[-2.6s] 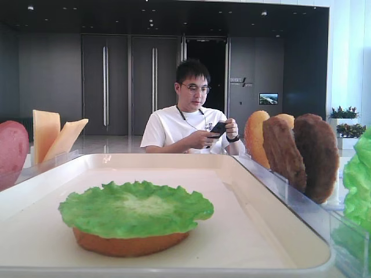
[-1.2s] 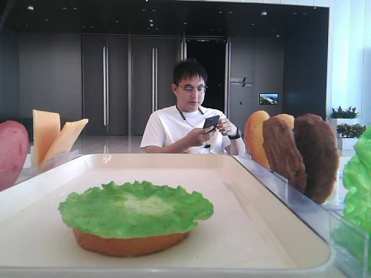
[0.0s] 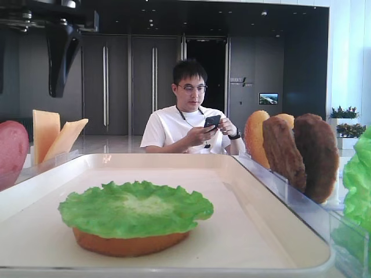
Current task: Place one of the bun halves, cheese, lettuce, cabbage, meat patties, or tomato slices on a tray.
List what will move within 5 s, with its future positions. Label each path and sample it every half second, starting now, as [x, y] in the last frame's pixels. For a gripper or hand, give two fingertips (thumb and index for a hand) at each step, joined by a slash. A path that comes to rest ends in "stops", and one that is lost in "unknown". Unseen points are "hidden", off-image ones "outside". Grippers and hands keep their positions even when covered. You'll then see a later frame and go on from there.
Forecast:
red tomato slice: [5, 158] [5, 158] [5, 158] [5, 158] [5, 158] [5, 158] [5, 158] [5, 158] [5, 158] [4, 158] [3, 131]
black robot gripper: [56, 96]/[0, 93] [52, 106]/[0, 102] [48, 115]/[0, 111] [44, 124]/[0, 120] [45, 130]/[0, 126] [48, 136]/[0, 132] [41, 144]/[0, 139] [32, 144]/[1, 139] [18, 141]/[3, 138] [11, 139]/[3, 137] [7, 110]/[1, 109]

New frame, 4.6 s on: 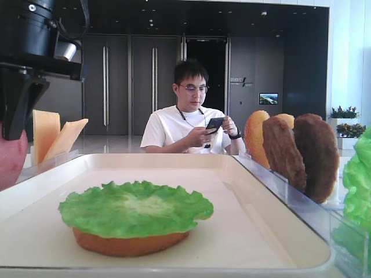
red tomato slice: [4, 158] [2, 125] [1, 100] hidden hidden [0, 114] [27, 84] [82, 86] [96, 117] [120, 140] [134, 151]
black robot gripper: [11, 139]/[2, 137] [5, 103]/[1, 101] [1, 76]/[0, 75] outside outside outside [6, 41]/[0, 53] [65, 56]/[52, 68] [80, 89]/[68, 101] [102, 114]/[91, 127] [115, 124]/[103, 138]
human hand on the right: [224, 118]/[222, 123] [222, 119]/[220, 124] [220, 119]/[218, 125] stops

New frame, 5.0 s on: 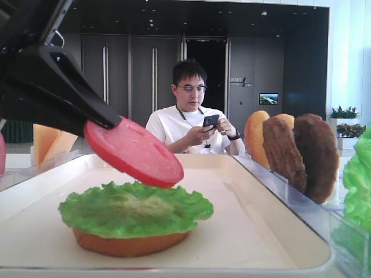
red tomato slice: [133, 151] [136, 148] [141, 159] [150, 161] [153, 164] [150, 168] [147, 172] [142, 176] [137, 183] [131, 193] [127, 198]
black robot gripper: [115, 125]/[103, 138] [117, 123]/[107, 137] [123, 136]/[113, 149] [131, 137]/[121, 150] [134, 140]/[125, 153] [132, 144]/[122, 157] [129, 148]/[119, 161] [127, 151]/[114, 171] [134, 143]/[101, 186] [137, 139]/[87, 200] [120, 128]/[64, 187]
human hand on the right: [219, 120]/[217, 126] [217, 120]/[216, 126] [219, 120]/[216, 126] [218, 121]/[215, 126] [217, 121]/[215, 126] [217, 121]/[215, 126] [217, 121]/[216, 126] [218, 121]/[216, 126] [219, 120]/[216, 126] [216, 119]/[212, 123] [209, 126]/[203, 129]

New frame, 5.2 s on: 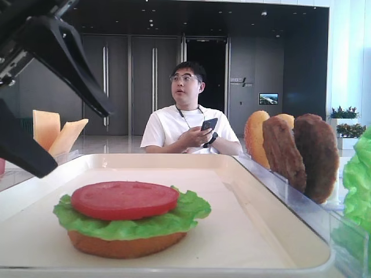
black robot gripper: [108, 115]/[49, 171] [103, 45]/[49, 100] outside outside outside outside outside outside outside outside outside
human hand on the left: [203, 126]/[211, 130] [198, 123]/[207, 127] [189, 120]/[200, 124] [182, 117]/[193, 119] [187, 115]/[197, 116] [199, 120]/[208, 121] [206, 125]/[215, 126] [209, 129]/[217, 130] [208, 132]/[217, 133] stops
human hand on the right: [205, 133]/[198, 137] [202, 130]/[194, 133] [200, 131]/[192, 135] [201, 131]/[193, 137] [232, 131]/[229, 135] [226, 134]/[227, 137] [225, 132]/[225, 136] [229, 129]/[230, 129] [223, 130]/[222, 130] stops

